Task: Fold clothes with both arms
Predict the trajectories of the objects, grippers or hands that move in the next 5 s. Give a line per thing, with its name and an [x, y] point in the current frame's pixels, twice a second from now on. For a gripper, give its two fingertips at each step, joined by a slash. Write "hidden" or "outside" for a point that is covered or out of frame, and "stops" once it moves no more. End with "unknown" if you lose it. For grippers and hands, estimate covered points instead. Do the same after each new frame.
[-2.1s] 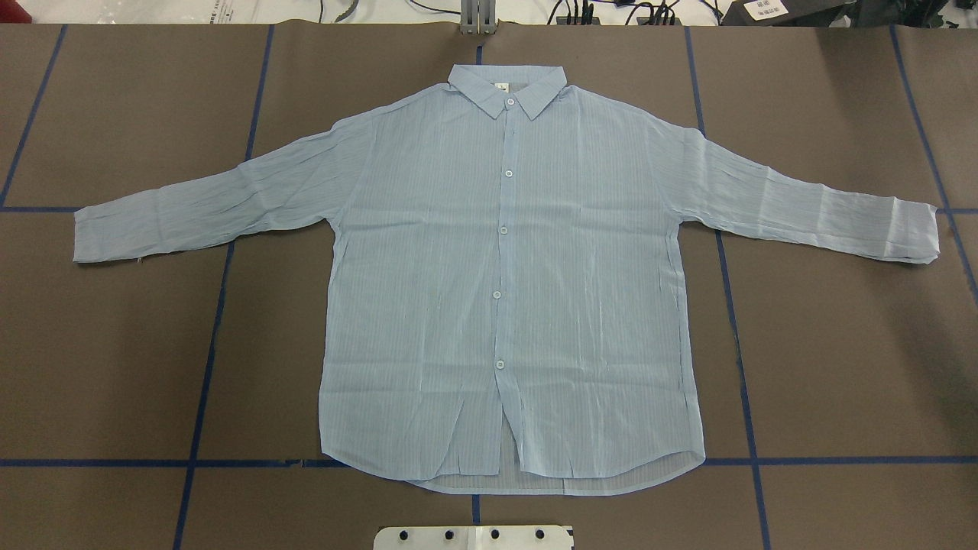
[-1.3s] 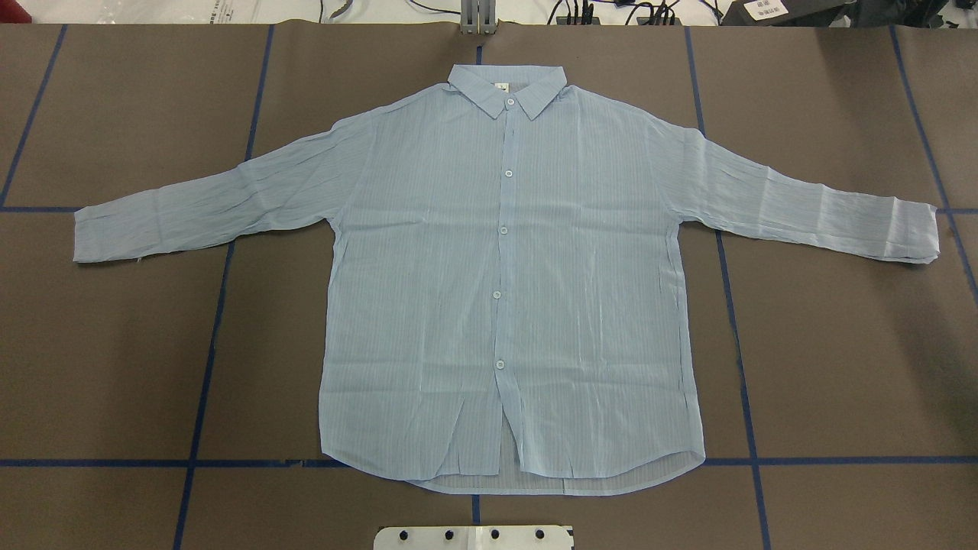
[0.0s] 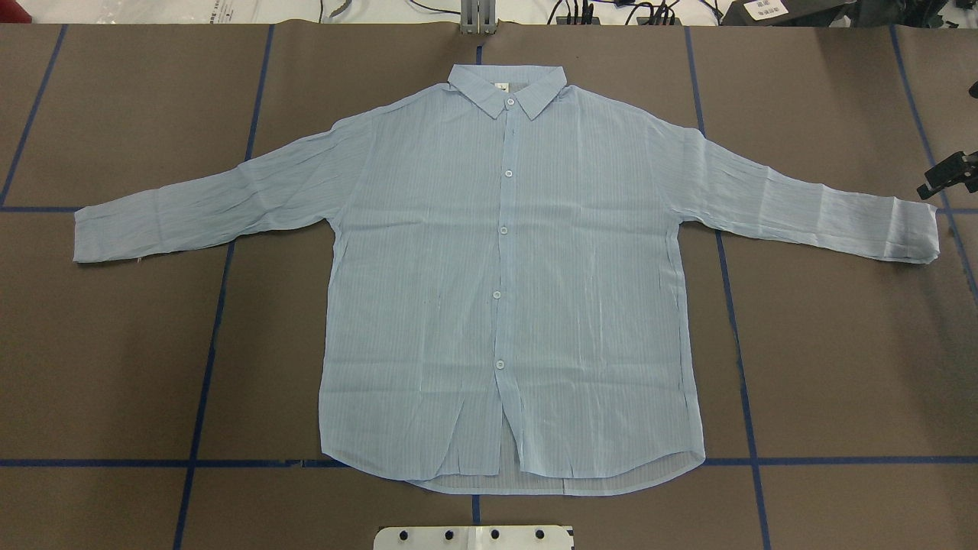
light blue shirt: [507, 277] [507, 277] [507, 277] [507, 277] [507, 277] [499, 277] [483, 279] [470, 280] stops
robot's right gripper: [922, 195]/[967, 189] [915, 211]/[957, 205] [910, 212]/[947, 207] [912, 215]/[943, 211] [923, 211]/[923, 211] [881, 173]/[882, 173] [721, 174]/[721, 174] [550, 157]/[550, 157] [446, 156]/[446, 156] [410, 163]/[411, 163] [380, 166]/[409, 186]

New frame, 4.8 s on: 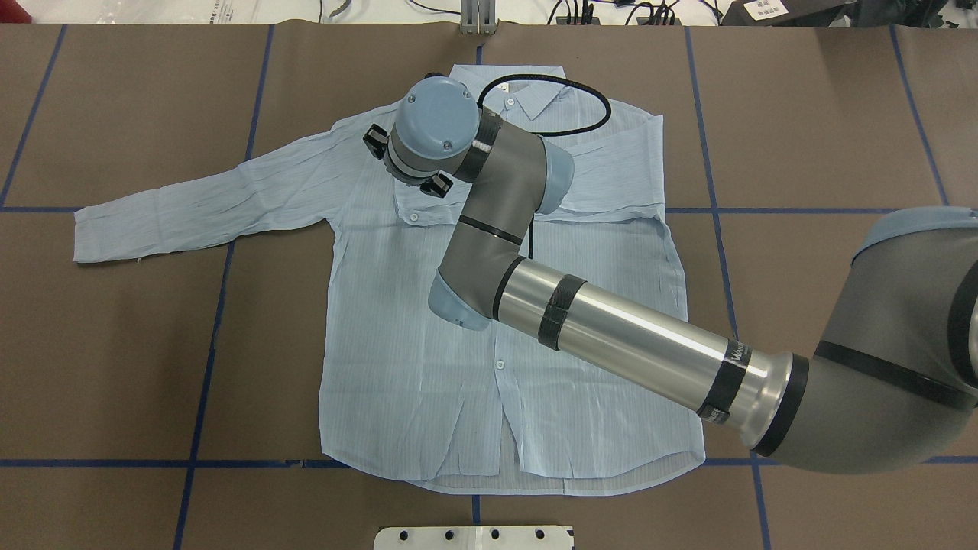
robot's left gripper: outside [4, 204]/[51, 215] [45, 207]/[91, 214] [64, 205]/[108, 212] [73, 206]/[113, 212] [75, 209]/[110, 215] [74, 212]/[107, 217] [81, 215]/[101, 218] [95, 213]/[95, 213] [96, 210]/[97, 210] [58, 228]/[90, 228]
robot's right gripper: [392, 168]/[409, 180] [368, 158]/[414, 193] [397, 168]/[443, 203] [455, 178]/[500, 214] [499, 184]/[543, 220] [505, 185]/[549, 220] [504, 186]/[549, 221] [505, 186]/[549, 221] stops

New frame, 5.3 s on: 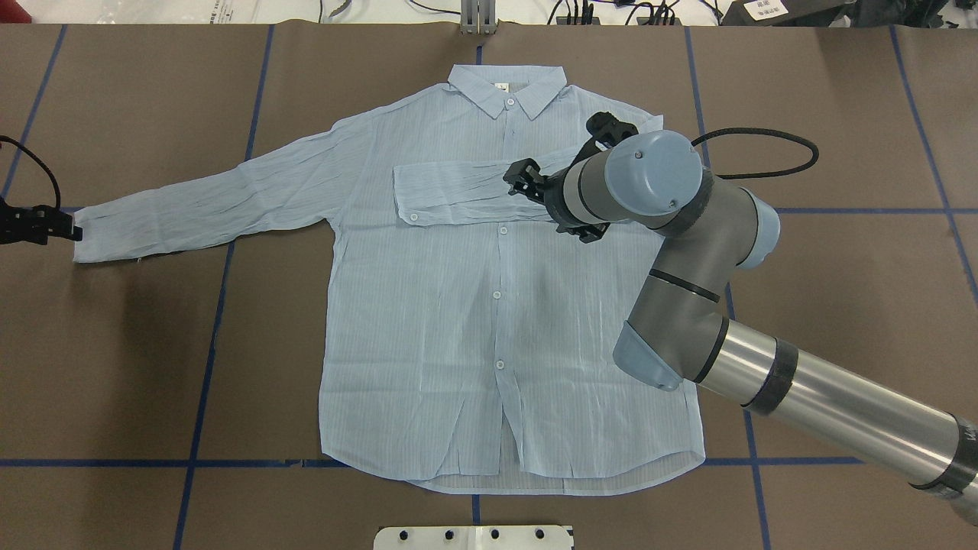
light blue shirt: [463, 281] [463, 281] [463, 281] [463, 281] [466, 282] [472, 282] [481, 283] [498, 286] [509, 289] stops
robot's left gripper: [47, 238]/[80, 235] [53, 241]/[84, 232] [69, 254]/[99, 244] [75, 262]/[102, 253] [75, 264]/[99, 256] [94, 259]/[95, 259] [204, 196]/[205, 196] [439, 177]/[439, 177] [580, 182]/[581, 182] [615, 195]/[618, 192] [607, 207]/[657, 167]
robot's right gripper: [515, 191]/[559, 225] [521, 192]/[564, 226] [523, 192]/[567, 226] [524, 190]/[567, 224] [522, 193]/[566, 227] [520, 197]/[563, 230] [560, 196]/[606, 227] [653, 183]/[700, 210] [711, 189]/[760, 212] [721, 194]/[770, 217] [685, 238]/[733, 265]

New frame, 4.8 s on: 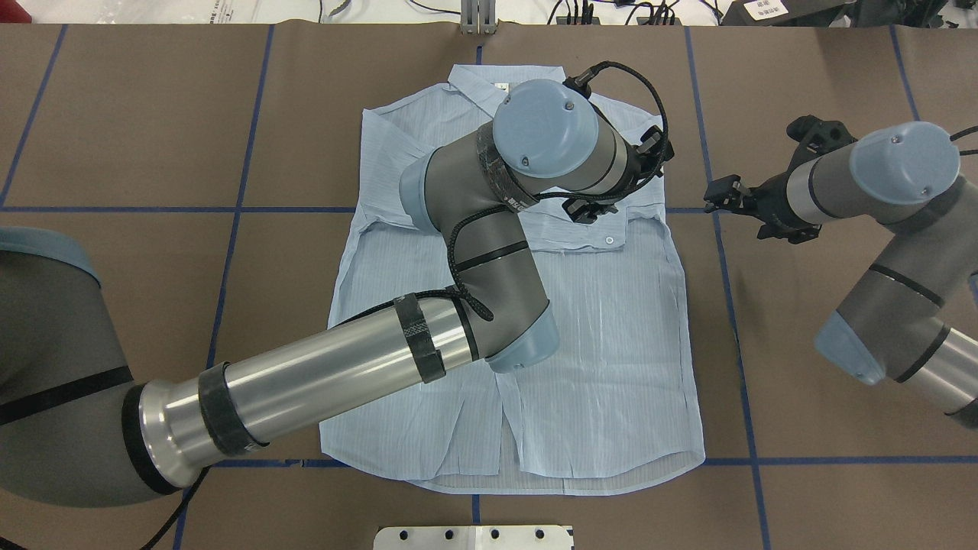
robot's left gripper: [615, 203]/[653, 173] [537, 226]/[593, 188] [480, 224]/[535, 193] [475, 224]/[531, 194] [469, 226]/[523, 196] [465, 225]/[519, 195] [436, 244]/[485, 218] [355, 357]/[403, 340] [314, 425]/[365, 410] [319, 461]/[361, 446] [335, 456]/[337, 455]
robot's right gripper: [706, 211]/[754, 235] [663, 322]/[710, 355] [662, 410]/[706, 445] [681, 427]/[721, 458] [690, 443]/[704, 453] [688, 449]/[702, 459] [693, 455]/[694, 455] stops

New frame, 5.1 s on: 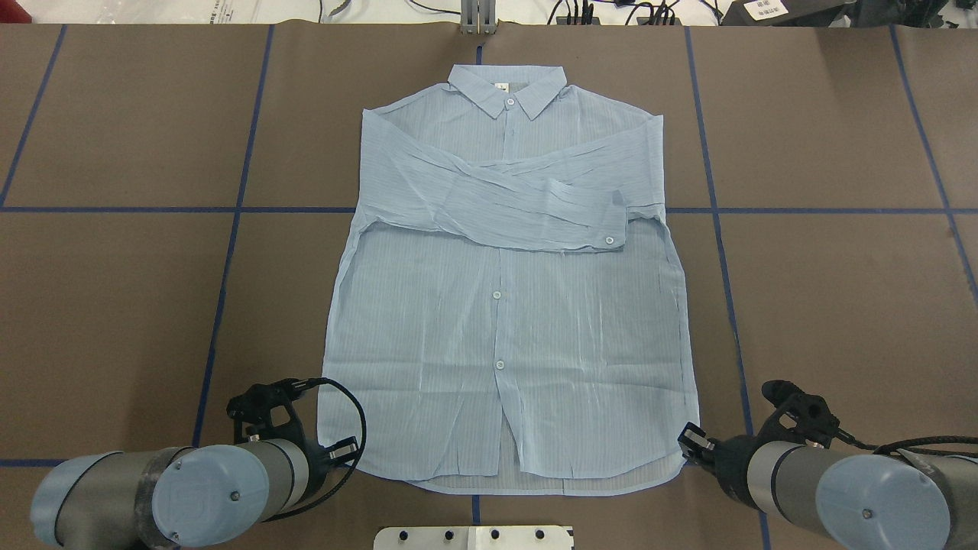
light blue shirt: [510, 290] [511, 294] [518, 321] [522, 328] [518, 268] [508, 232] [507, 223] stops
robot's left gripper: [334, 454]/[335, 454] [333, 453]/[333, 452] [335, 499]/[335, 499] [336, 456]/[337, 456] [341, 289]/[342, 289] [334, 185]/[334, 185] [346, 160]/[347, 160] [351, 157]/[351, 157] [350, 157]/[350, 157] [339, 146]/[341, 145] [319, 144]/[348, 127]
robot's right gripper: [688, 451]/[688, 451] [689, 451]/[689, 451] [723, 470]/[723, 470] [740, 438]/[740, 438] [720, 303]/[720, 303] [692, 202]/[692, 202] [674, 157]/[674, 157] [660, 141]/[660, 141] [654, 141]/[654, 141] [650, 140]/[652, 142] [639, 140]/[674, 174]

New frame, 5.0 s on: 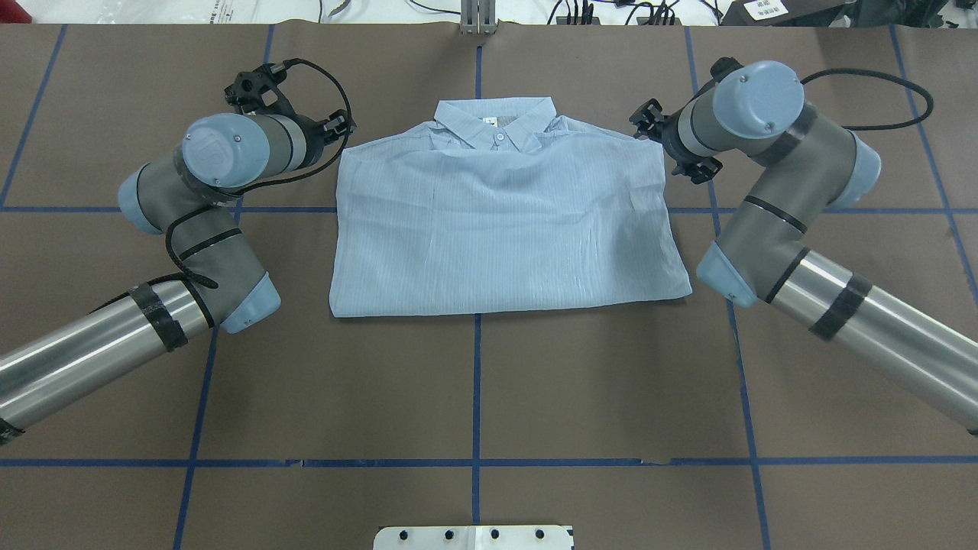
light blue shirt: [504, 217] [504, 217] [504, 217] [504, 217] [505, 218] [509, 223] [535, 272] [580, 364] [585, 371] stops
robot's left gripper: [319, 144]/[348, 128] [318, 141]/[347, 125] [316, 141]/[346, 125] [315, 141]/[345, 125] [313, 143]/[343, 127] [312, 144]/[342, 128] [324, 143]/[354, 126] [340, 219]/[369, 198] [374, 336]/[405, 310] [391, 364]/[423, 340] [399, 363]/[426, 343]
robot's right gripper: [639, 138]/[672, 170] [648, 204]/[684, 243] [657, 256]/[696, 295] [660, 265]/[696, 300] [667, 275]/[683, 292] [678, 287]/[678, 287] [681, 391]/[681, 391] outside [672, 510]/[728, 547] [670, 433]/[728, 479] [670, 428]/[727, 473]

